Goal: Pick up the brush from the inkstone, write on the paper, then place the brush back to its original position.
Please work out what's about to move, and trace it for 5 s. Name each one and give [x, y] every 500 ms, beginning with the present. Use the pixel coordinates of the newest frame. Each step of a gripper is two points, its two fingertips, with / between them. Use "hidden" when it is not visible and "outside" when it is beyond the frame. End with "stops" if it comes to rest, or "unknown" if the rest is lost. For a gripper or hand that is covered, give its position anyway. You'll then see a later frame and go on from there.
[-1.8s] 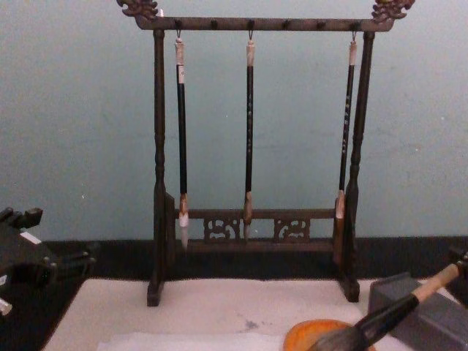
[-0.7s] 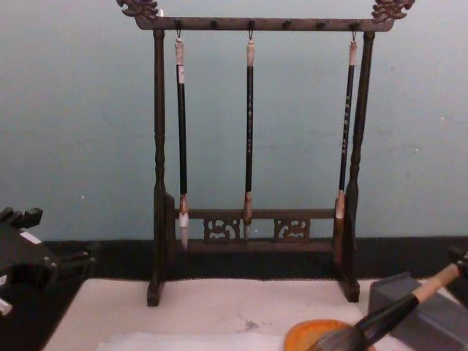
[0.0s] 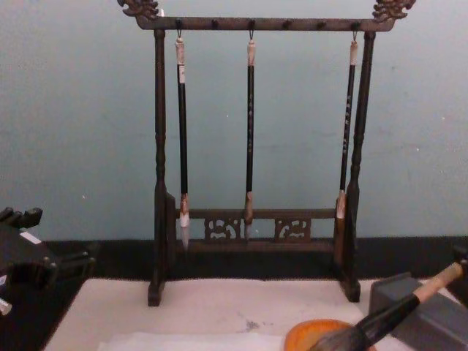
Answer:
large calligraphy brush with wooden handle: [389, 313] [389, 313] [389, 313] [389, 313] [389, 313] [389, 312] [388, 304] [385, 286] [382, 268] [357, 234] [328, 204]
robot's right gripper: [457, 248]/outside outside outside [457, 225]/outside [452, 217]/outside [457, 226]/outside [465, 236]/outside [464, 236]/outside [445, 194]/[450, 202] [403, 125]/[411, 130] [322, 75]/[332, 74]

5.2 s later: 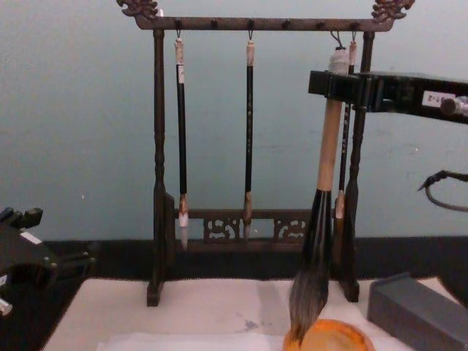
large calligraphy brush with wooden handle: [322, 201] [321, 201] [295, 209] [257, 239] [211, 280] [227, 305] [259, 295] [275, 282] [234, 268] [206, 294] [225, 303]
robot's right gripper: [318, 76]/[328, 75] [317, 76]/[327, 75] [269, 82]/[279, 78] [233, 103]/[244, 98] [190, 136]/[202, 132] [200, 171]/[211, 165] [237, 169]/[248, 163] [265, 160]/[275, 155] [221, 127]/[233, 122] [164, 157]/[177, 152] [211, 172]/[222, 167]

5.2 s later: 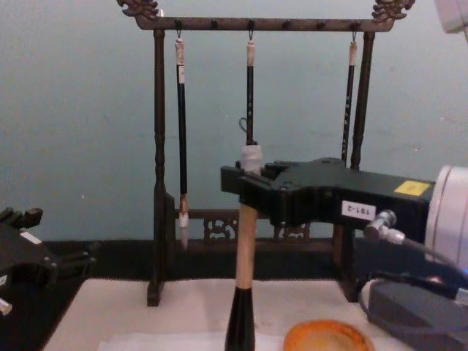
large calligraphy brush with wooden handle: [243, 299] [264, 286] [269, 272] [278, 238] [315, 213] [349, 210] [379, 243] [389, 251] [394, 251] [395, 248] [395, 261]
robot's right gripper: [228, 171]/[239, 166] [252, 162]/[262, 157] [253, 152]/[264, 148] [270, 105]/[281, 102] [329, 68]/[340, 67] [394, 76]/[404, 81] [434, 131]/[442, 138] [459, 150]/[466, 158] [457, 150]/[465, 157] outside outside

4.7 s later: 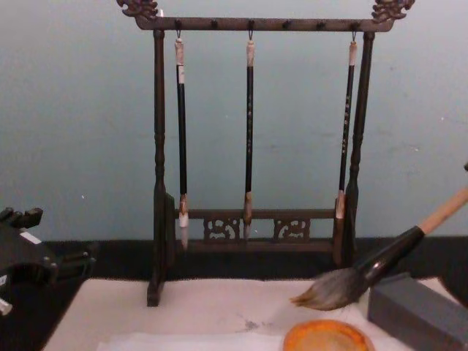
large calligraphy brush with wooden handle: [396, 249] [394, 269] [388, 284] [384, 297] [382, 299] stops
robot's right gripper: outside outside [461, 215]/[465, 225] [454, 229]/[459, 239] [452, 231]/[457, 241] [451, 233]/[456, 242] [446, 223]/[458, 249] [441, 212]/[464, 259] [441, 211]/[465, 260] [441, 211]/[466, 261] [461, 210]/outside

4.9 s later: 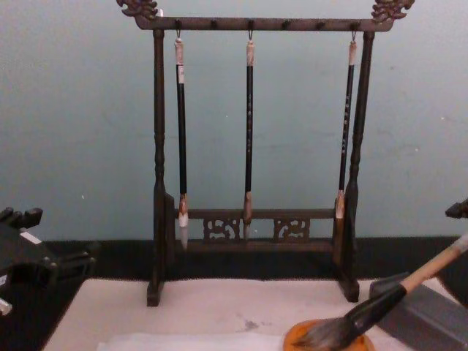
robot's right gripper: [456, 212]/outside outside [453, 182]/outside [424, 247]/outside [422, 256]/outside stops

